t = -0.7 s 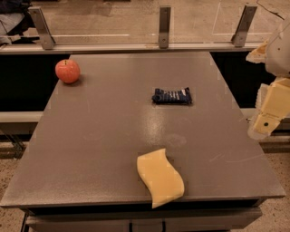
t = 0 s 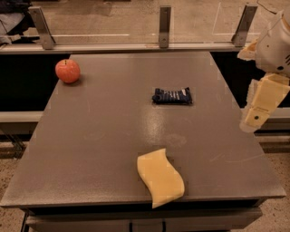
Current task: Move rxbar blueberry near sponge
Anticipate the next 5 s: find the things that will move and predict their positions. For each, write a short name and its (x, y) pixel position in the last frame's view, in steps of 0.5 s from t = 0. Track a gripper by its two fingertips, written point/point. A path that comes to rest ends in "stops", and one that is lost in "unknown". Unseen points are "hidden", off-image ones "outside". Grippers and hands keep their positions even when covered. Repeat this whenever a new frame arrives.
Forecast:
dark blue rxbar: (172, 97) (172, 97) (172, 97) (172, 97) (172, 97) (172, 97) (172, 98) (173, 98) (180, 100) (185, 109) (184, 123)
robot gripper: (246, 129)/(238, 56) (223, 102)/(216, 43) (203, 93)/(197, 42) (185, 93)/(179, 47) (178, 102)/(174, 62) (175, 110)/(172, 81) (174, 108)/(170, 90) (176, 105)/(173, 91) (184, 107)/(178, 93) (190, 118)/(181, 102) (188, 133)/(179, 114)

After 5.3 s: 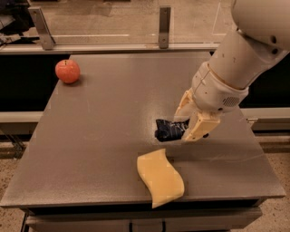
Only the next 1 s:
dark blue rxbar: (181, 130) (180, 139) (179, 148)
robot gripper: (185, 140)/(177, 120) (192, 156)/(172, 110) (199, 172)/(167, 101)

